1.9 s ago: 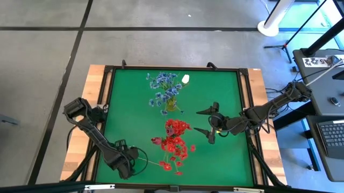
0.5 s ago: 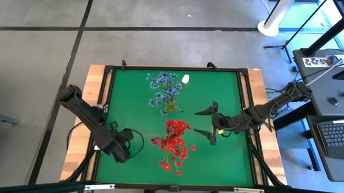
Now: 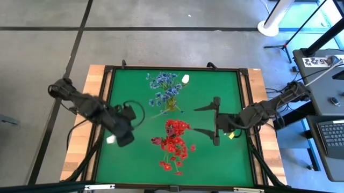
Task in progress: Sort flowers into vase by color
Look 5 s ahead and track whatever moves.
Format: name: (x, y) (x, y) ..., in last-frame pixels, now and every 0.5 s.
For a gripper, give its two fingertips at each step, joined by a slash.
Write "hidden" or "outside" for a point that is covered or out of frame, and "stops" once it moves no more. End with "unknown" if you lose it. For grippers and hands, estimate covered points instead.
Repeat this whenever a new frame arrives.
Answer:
white tulip with green stem: (135, 126) (140, 115) (148, 120) (149, 120) (148, 121) (146, 120) (147, 116) (170, 101) (193, 85) (196, 75) (185, 76)
robot's left gripper: (132, 130)/(132, 130) (140, 117)/(140, 117) (150, 120)/(150, 120) (151, 122)/(151, 122) (151, 123)/(151, 123) (148, 122)/(148, 124) (149, 99)/(148, 105) (144, 83)/(144, 92) (149, 93)/(151, 101) (144, 94)/(145, 101) (144, 93)/(145, 99)
robot's right gripper: (194, 129)/(194, 111) (173, 121)/(175, 106) (165, 113)/(166, 103) (166, 107)/(167, 101) (168, 105)/(168, 103) (169, 106)/(169, 105) (172, 106)/(172, 106) (186, 102)/(186, 102) (195, 93)/(195, 93) (190, 87)/(190, 87) (176, 88)/(176, 88)

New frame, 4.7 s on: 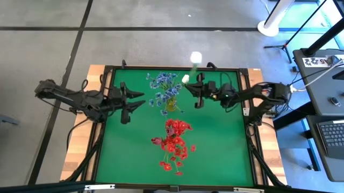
white tulip with green stem: (191, 74) (182, 78) (172, 82) (168, 83) (165, 86) (166, 87) (168, 86) (175, 88) (181, 91) (177, 90) (177, 93)
white tulip with green stem: (178, 90) (177, 89) (176, 88) (175, 89) (172, 87) (171, 86) (171, 84) (175, 83) (178, 83) (174, 83) (172, 85)
bunch of blue flowers: (166, 91) (165, 91) (164, 91) (161, 91) (162, 93) (163, 93) (166, 93) (169, 96) (178, 97) (173, 97) (172, 96)
robot's right gripper: (186, 85)/(186, 85) (172, 89)/(172, 89) (170, 91)/(170, 91) (167, 90)/(167, 90) (165, 94)/(165, 94) (165, 95)/(165, 95) (169, 94)/(169, 94) (171, 97)/(171, 95) (176, 98)/(176, 91) stops

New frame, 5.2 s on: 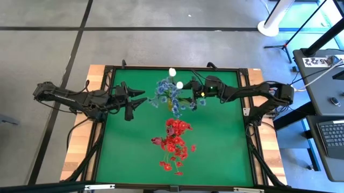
robot's left gripper: (145, 92)/(146, 98) (145, 93)/(147, 99) (145, 94)/(147, 100) (145, 99)/(146, 99) (135, 100)/(135, 100) (138, 104)/(138, 104) (139, 98)/(139, 98) (138, 102)/(138, 102) (139, 105)/(139, 105) stops
robot's right gripper: (178, 99)/(179, 89) (182, 93)/(184, 83) (194, 94)/(196, 84) (202, 94)/(202, 92) (216, 96)/(216, 96) (219, 103)/(219, 103) (219, 104)/(219, 104) (217, 108)/(217, 108) stops

